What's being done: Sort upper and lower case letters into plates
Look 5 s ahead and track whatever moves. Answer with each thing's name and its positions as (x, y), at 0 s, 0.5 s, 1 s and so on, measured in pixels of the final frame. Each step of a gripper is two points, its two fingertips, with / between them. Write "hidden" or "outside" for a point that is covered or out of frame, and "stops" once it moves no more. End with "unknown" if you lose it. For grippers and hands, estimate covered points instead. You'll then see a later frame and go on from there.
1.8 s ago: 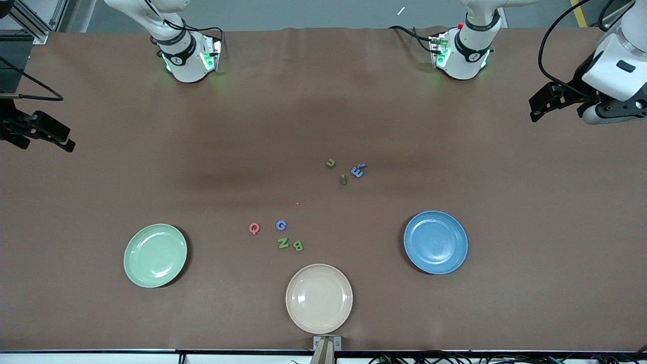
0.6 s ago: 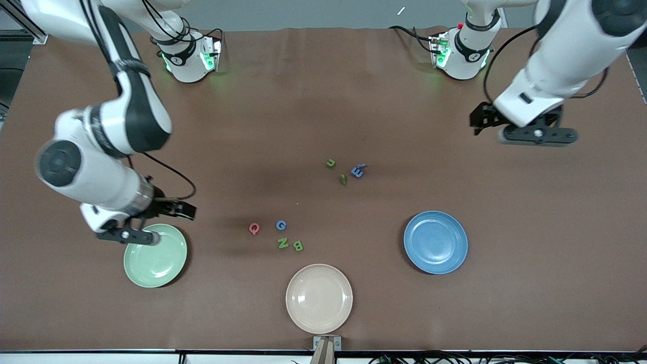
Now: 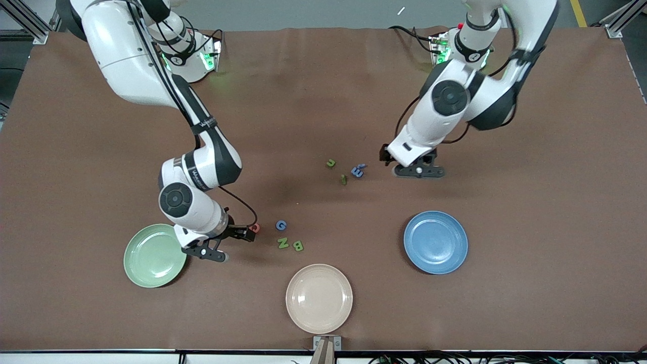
red letter Q: (254, 229) hidden hidden hidden (256, 224) hidden hidden hidden (153, 252) (150, 255) (148, 257)
blue letter x: (362, 167) hidden hidden hidden hidden hidden hidden (451, 241) stops
robot's left gripper: (387, 163)/(413, 164) (355, 168)/(375, 167) (354, 167)/(370, 166) (357, 165)/(366, 164) (370, 173)/(378, 172) (428, 209)/(436, 207) (431, 235)/(447, 232) (371, 201)/(395, 190) (352, 174)/(373, 162) (353, 175)/(370, 165) (358, 176)/(367, 171)
robot's right gripper: (224, 233)/(250, 239) (242, 231)/(266, 236) (245, 231)/(262, 234) (250, 234)/(252, 234) (229, 244)/(235, 246) (240, 226)/(258, 234) (249, 220)/(266, 227) (253, 222)/(262, 226) (193, 240)/(204, 242) (141, 252)/(158, 251) (195, 242)/(219, 246)

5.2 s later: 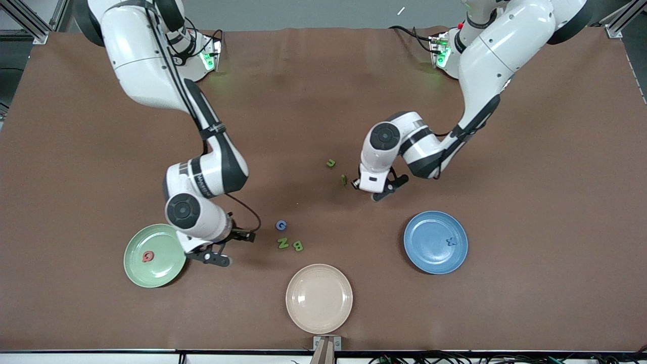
blue letter G: (281, 225) hidden (281, 225) (280, 226) (279, 226) hidden hidden hidden hidden (170, 256) (170, 256)
robot's left gripper: (365, 184)/(371, 180) (413, 234)/(419, 229) (441, 263)/(448, 259) (443, 277)/(451, 275) (437, 283)/(445, 282) (434, 284)/(442, 283) (422, 246)/(430, 245) (415, 227)/(439, 225) (357, 192)/(382, 187) (334, 182)/(352, 178) (338, 181)/(350, 177)
robot's right gripper: (224, 233)/(248, 239) (264, 221)/(286, 227) (268, 221)/(288, 226) (273, 223)/(288, 226) (276, 224)/(285, 226) (226, 239)/(236, 241) (160, 252)/(171, 252) (166, 252)/(189, 252) (223, 247)/(246, 248) (265, 246)/(287, 244) (273, 247)/(292, 245)

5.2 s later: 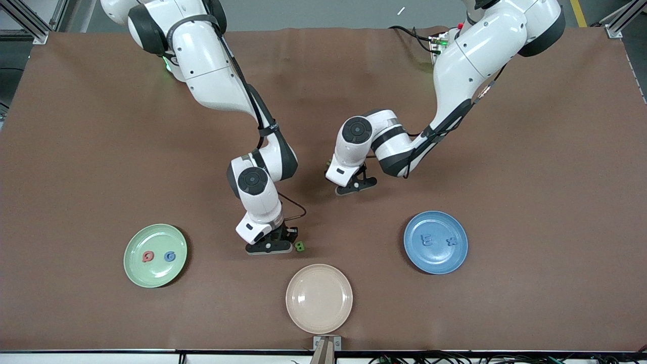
robot's left gripper: (339, 179)/(348, 177) (366, 196)/(369, 195) (422, 214)/(425, 212) (429, 217)/(439, 212) (404, 214)/(425, 203) (353, 188)/(374, 179) (327, 174)/(344, 166) (323, 168)/(338, 159) (325, 165)/(338, 156) (325, 164)/(334, 158) (331, 168)/(337, 164)
robot's right gripper: (275, 248)/(287, 247) (256, 252)/(266, 251) (175, 268)/(186, 262) (145, 262)/(162, 254) (186, 260)/(211, 249) (250, 248)/(276, 243) (277, 246)/(301, 242) (289, 246)/(313, 242) (292, 251)/(312, 246) (294, 251)/(311, 248) (299, 252)/(307, 250)

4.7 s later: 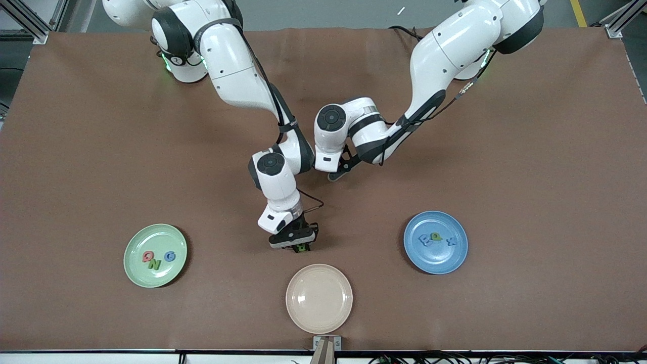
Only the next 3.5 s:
green letter B: (301, 248) (302, 249) hidden hidden hidden (163, 243) stops
robot's left gripper: (327, 164)/(332, 160) (346, 188)/(352, 184) (386, 217)/(393, 213) (419, 229)/(426, 226) (441, 237)/(449, 233) (463, 242)/(492, 230) (505, 206)/(543, 190) (549, 170)/(592, 156)
robot's right gripper: (297, 252)/(309, 249) (299, 252)/(307, 251) (253, 264)/(261, 262) (166, 256)/(174, 253) (158, 247)/(165, 246) (140, 257)/(164, 252) (87, 240)/(121, 235) (44, 200)/(81, 200)

